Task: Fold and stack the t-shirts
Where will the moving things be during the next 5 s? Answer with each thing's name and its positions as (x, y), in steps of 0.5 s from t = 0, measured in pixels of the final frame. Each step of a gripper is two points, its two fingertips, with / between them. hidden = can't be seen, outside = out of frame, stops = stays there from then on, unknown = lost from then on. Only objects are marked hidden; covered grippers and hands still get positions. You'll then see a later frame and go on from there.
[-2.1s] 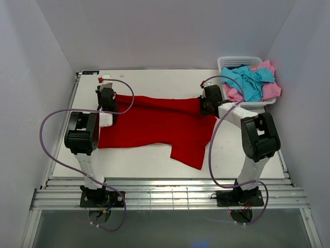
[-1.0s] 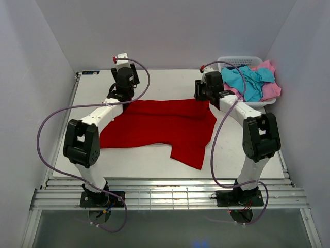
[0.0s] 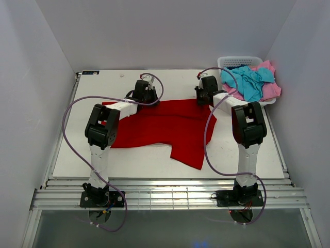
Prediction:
left gripper: (146, 107)/(157, 105) (149, 108)/(155, 108) (151, 110)/(153, 110) (152, 111)/(155, 110) (154, 112)/(157, 111) (153, 113)/(156, 112) (153, 114)/(155, 114) (152, 115)/(154, 115) (153, 116)/(156, 115) (156, 116)/(159, 116) (157, 116)/(159, 116)
right gripper: (199, 103)/(206, 104) (200, 108)/(205, 109) (196, 127)/(200, 128) (188, 125)/(194, 126) (180, 123)/(189, 124) (182, 122)/(187, 123) (183, 125)/(187, 126) (176, 135)/(183, 136) (176, 131)/(185, 132) (179, 129)/(186, 130) (180, 128)/(186, 128)

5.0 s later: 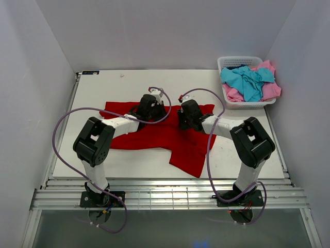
red t-shirt: (162, 132) (162, 133) (162, 134) (161, 135) (163, 134) (166, 131) (173, 125) (176, 123) stops
left gripper: (157, 116)/(159, 116) (157, 118)/(160, 117) (157, 118)/(160, 118) (156, 119)/(159, 118) (155, 119)/(158, 119) (154, 120)/(157, 120) (153, 122)/(156, 121) (133, 118)/(140, 117) (111, 107)/(122, 104) stops
right gripper: (180, 128)/(186, 128) (179, 129)/(183, 130) (171, 136)/(181, 135) (176, 125)/(184, 127) (196, 115)/(200, 115) (202, 108)/(205, 109) (208, 103)/(211, 104) (209, 98)/(215, 99) (198, 97)/(211, 98) (183, 108)/(195, 108) (182, 111)/(194, 110)

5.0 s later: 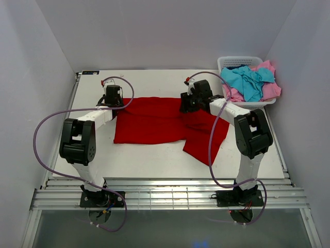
left gripper: (113, 107)/(122, 105) (114, 107)/(122, 106) (115, 115)/(122, 113) (116, 121)/(124, 119) (118, 106)/(125, 105) (121, 106)/(123, 105) (115, 105)/(118, 105) (111, 104)/(120, 102) (113, 102)/(127, 99) (114, 136)/(127, 131) (111, 147)/(127, 139)
right gripper: (182, 111)/(194, 111) (182, 113)/(194, 112) (183, 115)/(194, 114) (183, 116)/(193, 115) (185, 112)/(192, 112) (187, 116)/(191, 116) (190, 117)/(194, 117) (189, 113)/(198, 113) (201, 117)/(214, 118) (197, 149)/(210, 148) (199, 158)/(211, 158)

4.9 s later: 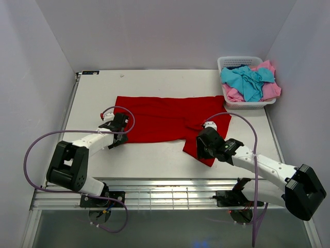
red t-shirt: (176, 123) (176, 123) (176, 123) (176, 123) (173, 122) (172, 119) (170, 113) (171, 111) stops
left gripper: (110, 147)/(127, 139) (112, 144)/(126, 137) (112, 143)/(126, 137) (113, 143)/(125, 138) (115, 139)/(120, 137) (115, 128)/(118, 127) (115, 117)/(117, 116) (117, 112)/(120, 110) (118, 111)/(121, 110) (118, 108)/(120, 107) (118, 103)/(123, 101)
right gripper: (199, 158)/(211, 158) (202, 160)/(213, 159) (203, 166)/(216, 166) (208, 165)/(212, 165) (206, 155)/(209, 156) (202, 131)/(205, 131) (201, 106)/(205, 106) (200, 97)/(203, 97) (204, 91)/(207, 91) (203, 96)/(207, 96) (201, 97)/(207, 97)

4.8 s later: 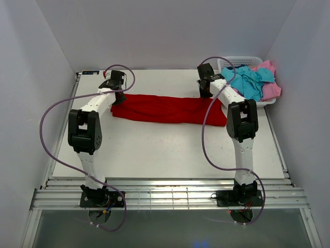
left gripper: (117, 102)/(120, 101) (121, 104)/(130, 102) (125, 109)/(137, 107) (126, 119)/(135, 117) (127, 120)/(135, 118) (127, 120)/(135, 119) (127, 121)/(135, 119) (127, 116)/(135, 115) (128, 115)/(134, 114) (128, 118)/(132, 117) (125, 121)/(128, 120)
right gripper: (203, 97)/(208, 97) (197, 98)/(207, 98) (192, 102)/(205, 102) (189, 112)/(200, 111) (191, 111)/(197, 111) (190, 102)/(194, 102) (188, 99)/(192, 99) (192, 102)/(197, 102) (199, 106)/(204, 105) (205, 110)/(208, 109) (210, 115)/(213, 114)

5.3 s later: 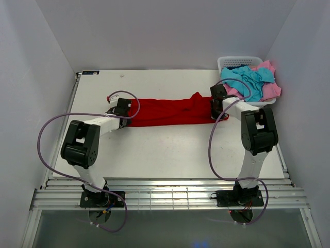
left gripper: (122, 124)/(125, 123) (119, 124)/(124, 122) (126, 117)/(139, 113) (134, 120)/(148, 117) (136, 120)/(150, 118) stops
right gripper: (214, 118)/(218, 118) (218, 119)/(223, 118) (206, 107)/(218, 106) (194, 107)/(207, 106) (191, 107)/(204, 106) (188, 109)/(201, 108) (191, 110)/(204, 109) (190, 112)/(202, 110) (191, 112)/(199, 111) (188, 108)/(197, 107) (184, 105)/(196, 104)

